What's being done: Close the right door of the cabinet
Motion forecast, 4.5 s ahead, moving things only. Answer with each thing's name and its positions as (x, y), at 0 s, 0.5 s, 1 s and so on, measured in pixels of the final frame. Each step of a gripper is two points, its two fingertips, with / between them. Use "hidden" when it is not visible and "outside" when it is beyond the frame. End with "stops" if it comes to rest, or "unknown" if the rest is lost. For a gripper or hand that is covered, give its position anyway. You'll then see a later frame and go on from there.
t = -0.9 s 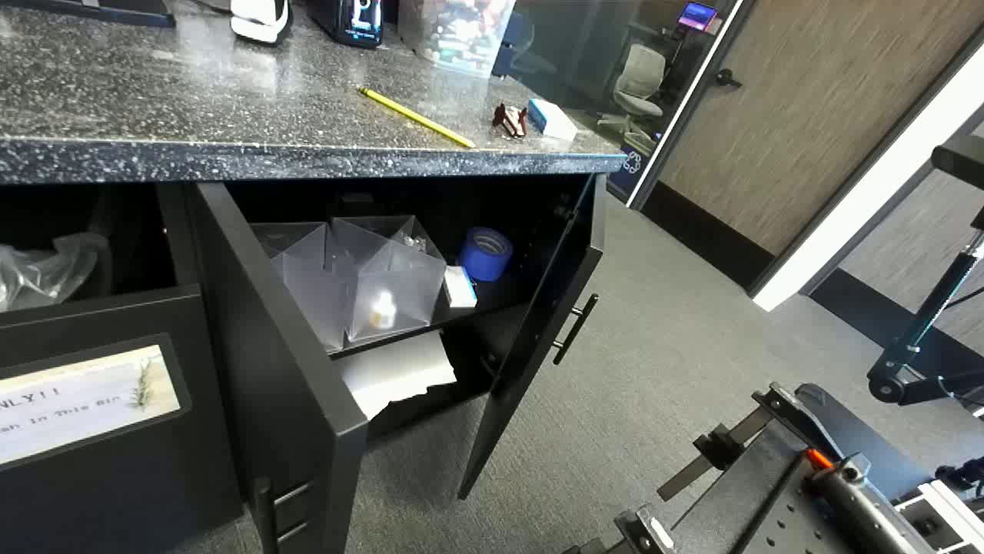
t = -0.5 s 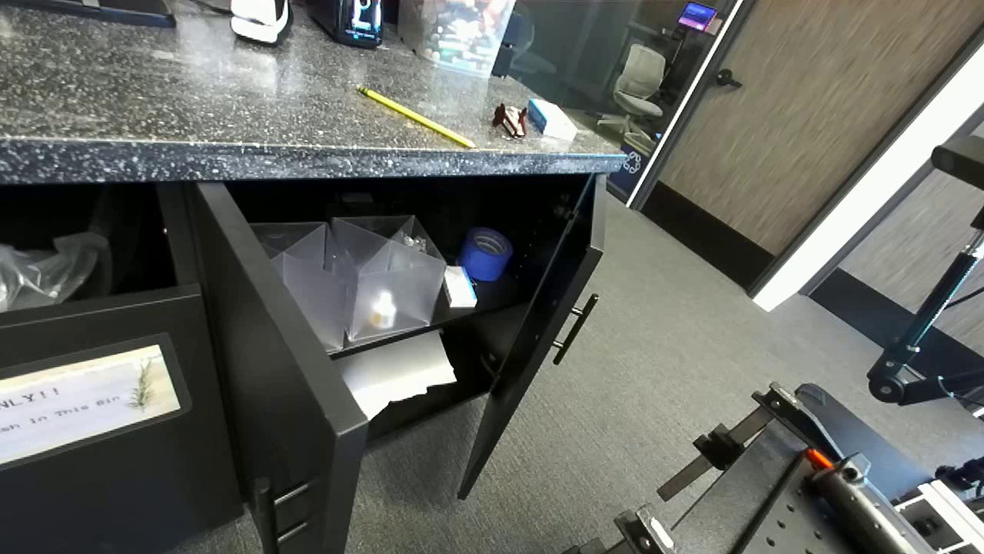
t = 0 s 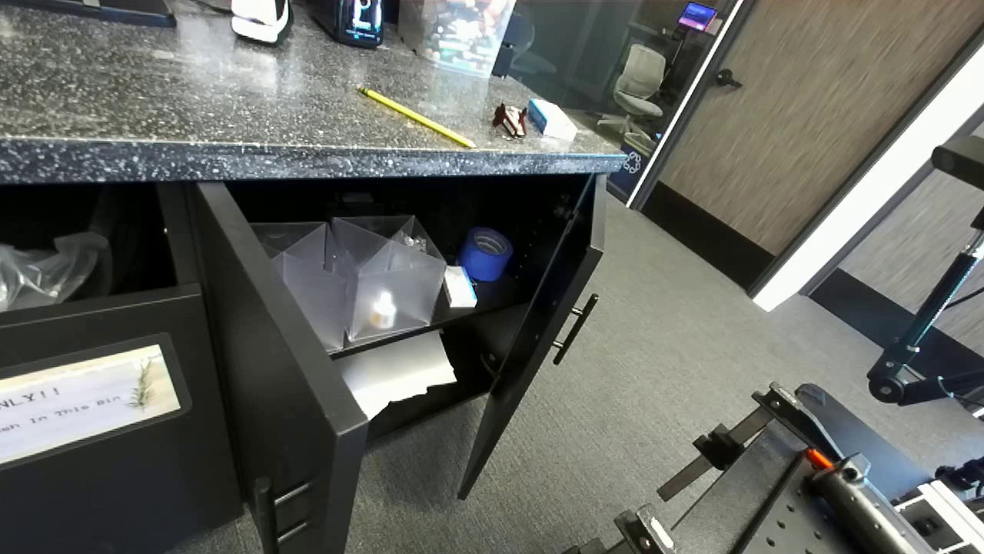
black cabinet door with bar handle: (535, 332) (535, 332) (535, 332) (535, 332) (530, 331) (520, 327) (507, 320) (491, 306) (484, 300) (484, 300)
gripper: outside (975, 125)/(977, 157) (809, 239)/(814, 275) (688, 269)/(684, 304) (620, 263)/(610, 296) (585, 252)/(568, 281) (571, 247)/(541, 270) (543, 239)/(502, 249) (543, 247)/(498, 256) (582, 287)/(538, 300)

